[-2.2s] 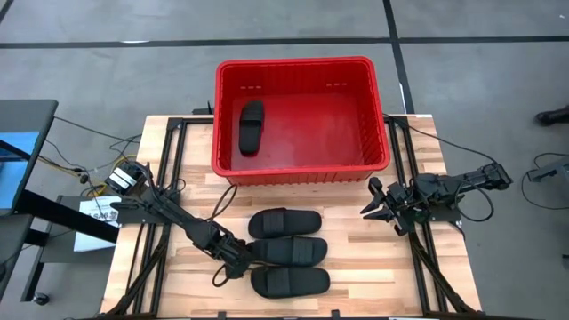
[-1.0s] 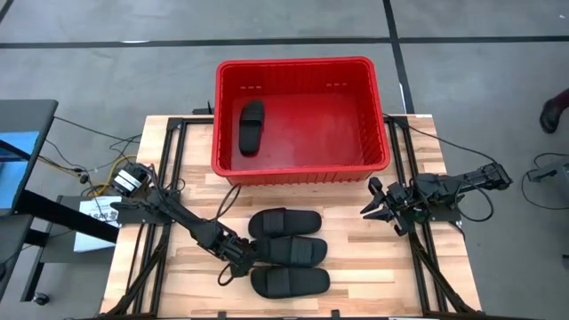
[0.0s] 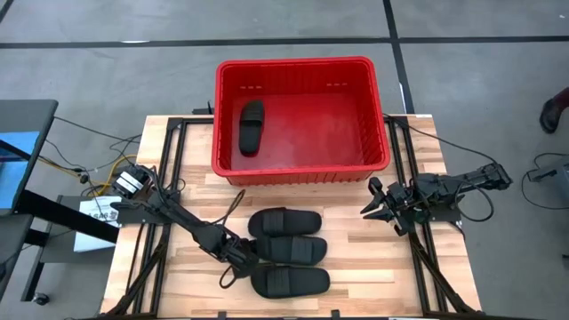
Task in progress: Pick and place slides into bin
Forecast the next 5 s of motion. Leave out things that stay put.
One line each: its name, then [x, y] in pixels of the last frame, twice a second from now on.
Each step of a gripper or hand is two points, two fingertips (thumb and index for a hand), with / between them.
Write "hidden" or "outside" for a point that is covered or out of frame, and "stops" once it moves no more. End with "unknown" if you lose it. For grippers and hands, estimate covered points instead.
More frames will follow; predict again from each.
black slide sandal: [287, 250] [286, 248] [290, 244] [294, 241] [292, 223] [283, 182] [273, 142] [265, 115] [257, 108] [250, 101] [249, 111]
robot's left gripper: [259, 250]/[259, 250] [259, 249]/[258, 249] [259, 245]/[258, 246] [258, 251]/[257, 251] [273, 240]/[272, 240] [272, 212]/[272, 213] [268, 174]/[268, 175] [258, 149]/[258, 149] [254, 132]/[255, 133] [249, 121]/[250, 122] [249, 126]/[249, 127]

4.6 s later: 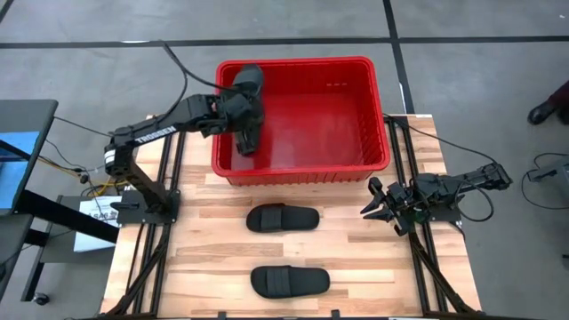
black slide sandal: [248, 100] [249, 114] [249, 122] stops
robot's left gripper: [250, 120]/[250, 121] [249, 128]/[249, 129] [246, 135]/[246, 136] [246, 133]/[247, 133] [249, 141]/[249, 141] [249, 138]/[250, 142] [249, 135]/[251, 144] [246, 137]/[248, 147] [251, 129]/[253, 139] [251, 114]/[253, 125] [255, 80]/[261, 92]

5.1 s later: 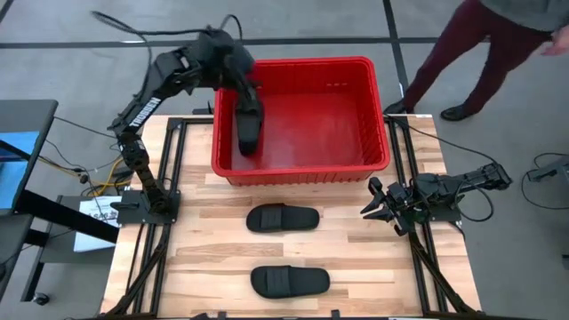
human hand: [542, 52]/[551, 54] [526, 61]/[535, 64] [510, 70]/[519, 73] [497, 77]/[507, 81] outside outside outside outside outside outside outside
robot's left gripper: [254, 73]/[260, 84] [243, 61]/[248, 71] [249, 85]/[251, 95] [237, 119]/[238, 128] [232, 156]/[231, 165] [229, 182]/[227, 192] [230, 190]/[227, 198] [228, 191]/[226, 199] [223, 202]/[219, 211] [220, 209]/[215, 218] [221, 208]/[216, 216]
robot's right gripper: [363, 217]/[361, 214] [363, 217]/[361, 214] [363, 217]/[361, 214] [363, 217]/[361, 214] [363, 217]/[361, 214] [363, 217]/[361, 214] [363, 217]/[361, 214] [363, 217]/[361, 214] [365, 214]/[362, 211] [394, 185]/[392, 181] [363, 185]/[362, 180]

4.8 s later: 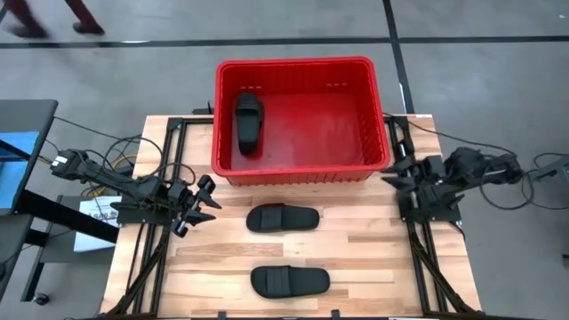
robot's right gripper: [381, 178]/[380, 173] [356, 192]/[354, 187] [344, 223]/[342, 219] [343, 253]/[343, 249] [333, 256]/[334, 251] [325, 243]/[325, 237] [326, 237]/[325, 232] [324, 228]/[323, 223] [323, 239]/[322, 233] [318, 237]/[314, 229] [320, 229]/[312, 222]

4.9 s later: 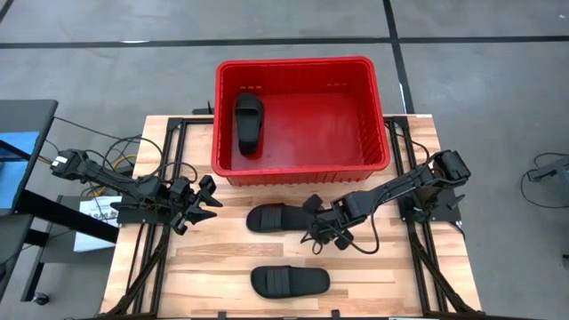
black slide sandal: [283, 218] [283, 218] [283, 218] [283, 218] [282, 218] [282, 218] [282, 214] [282, 208] [283, 202] [276, 180] [273, 156]
robot's right gripper: [320, 231]/[313, 223] [318, 226]/[311, 219] [319, 225]/[313, 219] [316, 223]/[315, 222] [312, 226]/[312, 226] [315, 226]/[315, 226] [308, 227]/[308, 227] [312, 224]/[312, 224] [320, 216]/[320, 216] [313, 208]/[313, 207] [308, 181]/[308, 181]

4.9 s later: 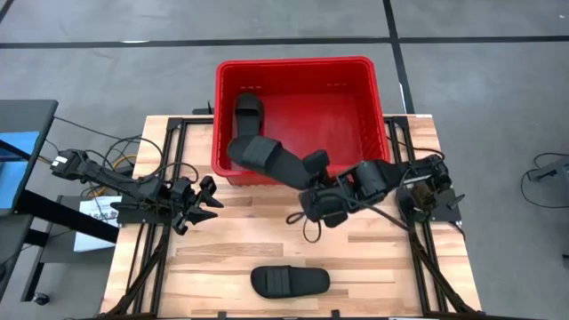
black slide sandal: [271, 162] [281, 132] [292, 103] [306, 94] [316, 91] [320, 103] [324, 113] [328, 118] [326, 122] [324, 125] [323, 129]
robot's right gripper: [308, 185]/[308, 185] [308, 158]/[308, 158] [312, 136]/[312, 136] [317, 124]/[317, 124] [321, 119]/[321, 119] [328, 129]/[328, 129] [330, 134]/[330, 134] [329, 135]/[329, 135] [327, 140]/[327, 139] [324, 146]/[324, 146] [323, 147]/[323, 145]

